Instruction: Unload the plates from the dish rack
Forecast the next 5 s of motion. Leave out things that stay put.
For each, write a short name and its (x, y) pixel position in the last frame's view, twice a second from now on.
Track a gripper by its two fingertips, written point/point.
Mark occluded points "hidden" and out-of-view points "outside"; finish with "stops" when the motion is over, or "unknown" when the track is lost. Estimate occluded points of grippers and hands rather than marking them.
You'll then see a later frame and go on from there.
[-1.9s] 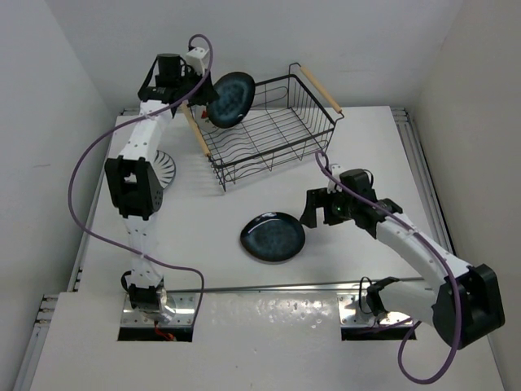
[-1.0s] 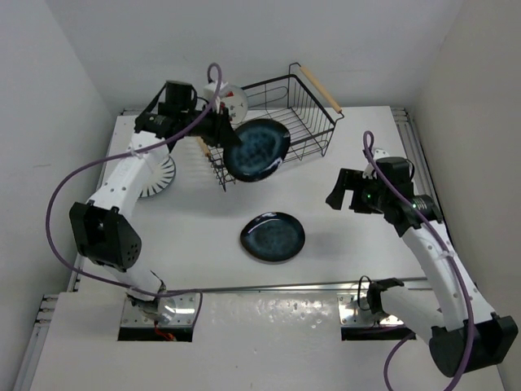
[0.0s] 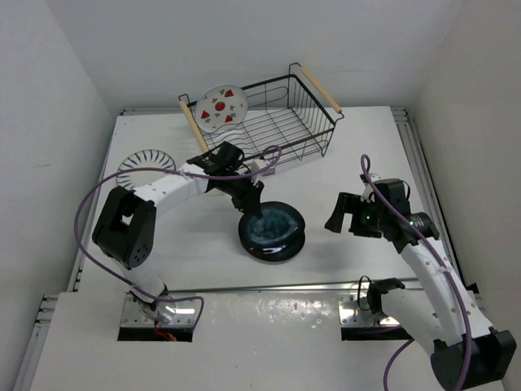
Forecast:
dark blue glazed plate: (272, 227) (274, 230) (273, 231) (273, 235) stops
robot's left gripper: (260, 212)/(262, 214) (265, 213)/(266, 216) (261, 212)/(264, 219) (257, 211)/(261, 222) (262, 196)/(267, 210) (252, 165)/(260, 180) (228, 136)/(241, 148) (198, 89)/(217, 98) (196, 86)/(214, 94) (203, 90)/(214, 96) (208, 96)/(212, 99)
robot's right gripper: (326, 225)/(352, 228) (317, 229)/(341, 234) (306, 230)/(328, 235) (302, 234)/(323, 239) (302, 227)/(316, 229) (302, 228)/(304, 228) (298, 234)/(314, 236) (299, 226)/(324, 226) (298, 229)/(322, 227) (291, 229)/(315, 226) (292, 229)/(316, 226)

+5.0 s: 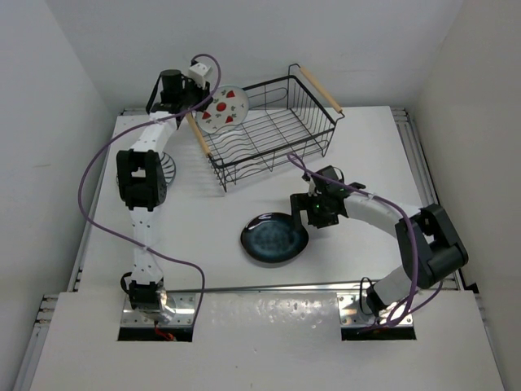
white watermelon-pattern plate: (222, 110) (219, 96) (216, 82) (185, 69) (92, 97) (124, 156) (135, 172) (140, 173) (145, 173) stops
robot's left gripper: (208, 96)/(212, 99) (210, 96)/(213, 98) (211, 85)/(214, 86) (167, 51)/(170, 51) (66, 97)/(68, 95) (98, 155)/(100, 153) (113, 170)/(114, 168) (116, 180)/(125, 172) (119, 182)/(134, 176) (116, 176)/(140, 172) (117, 174)/(141, 170)
robot's right gripper: (292, 229)/(316, 226) (293, 230)/(317, 227) (293, 228)/(317, 225) (296, 222)/(321, 220) (295, 218)/(319, 216) (300, 227)/(324, 224) stops

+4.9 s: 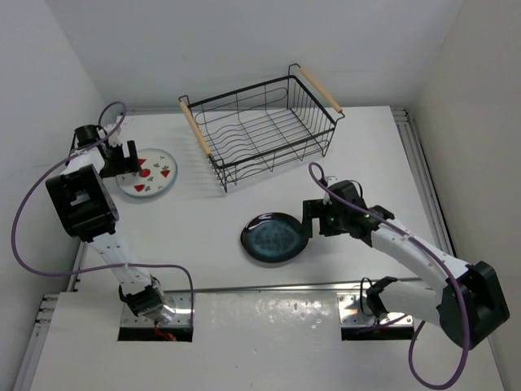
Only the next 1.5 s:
robot's left gripper: (117, 174)/(141, 169) (104, 162)/(130, 158) (54, 169)/(87, 166) (60, 193)/(94, 190)
robot's right gripper: (301, 231)/(326, 228) (307, 226)/(333, 224) (379, 216)/(406, 232) (384, 215)/(410, 233)

